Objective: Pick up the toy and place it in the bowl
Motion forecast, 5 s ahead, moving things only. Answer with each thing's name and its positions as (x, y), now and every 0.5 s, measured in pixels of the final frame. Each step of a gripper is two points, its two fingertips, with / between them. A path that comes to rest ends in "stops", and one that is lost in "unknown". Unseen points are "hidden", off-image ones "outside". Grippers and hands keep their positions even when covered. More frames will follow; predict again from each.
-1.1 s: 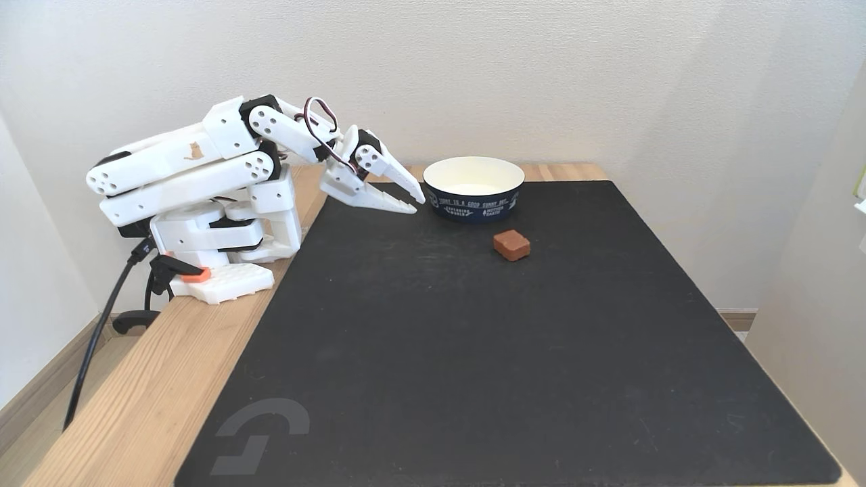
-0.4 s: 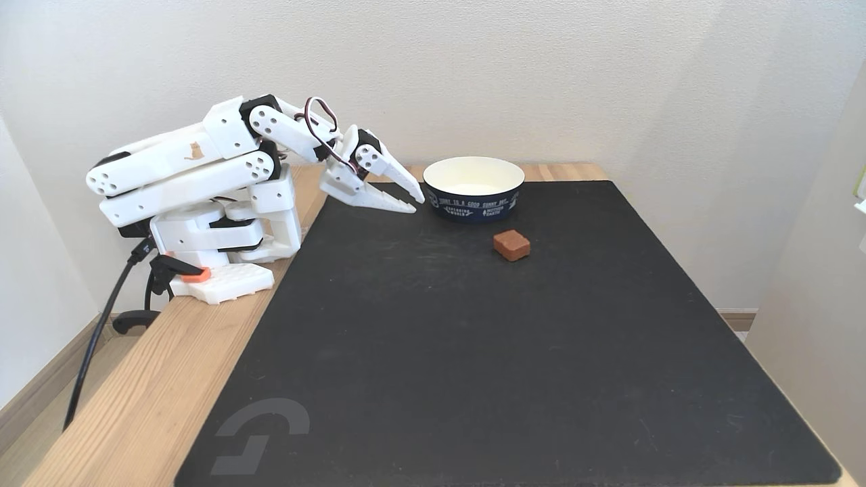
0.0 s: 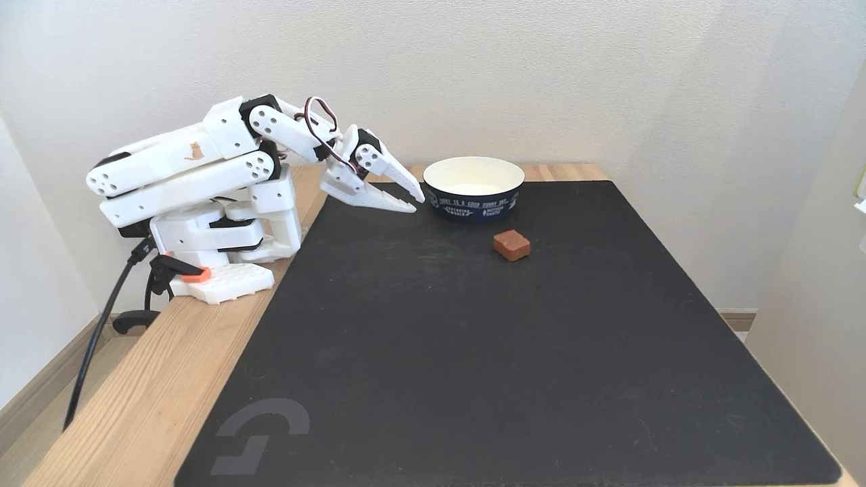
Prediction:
brown toy block: (511, 245) (511, 245) (511, 245) (511, 245) (511, 245) (511, 245) (514, 245) (529, 202) (471, 161) (480, 185) (480, 185)
white robot gripper: (414, 211)/(422, 202) (414, 210)/(442, 172) (413, 203)/(457, 134) (443, 227)/(494, 172) (474, 250)/(531, 211) (492, 258)/(549, 223) (501, 254)/(528, 241) (514, 212)/(543, 195) (460, 172)/(482, 153) (471, 138)/(505, 100) (449, 188)/(459, 179)

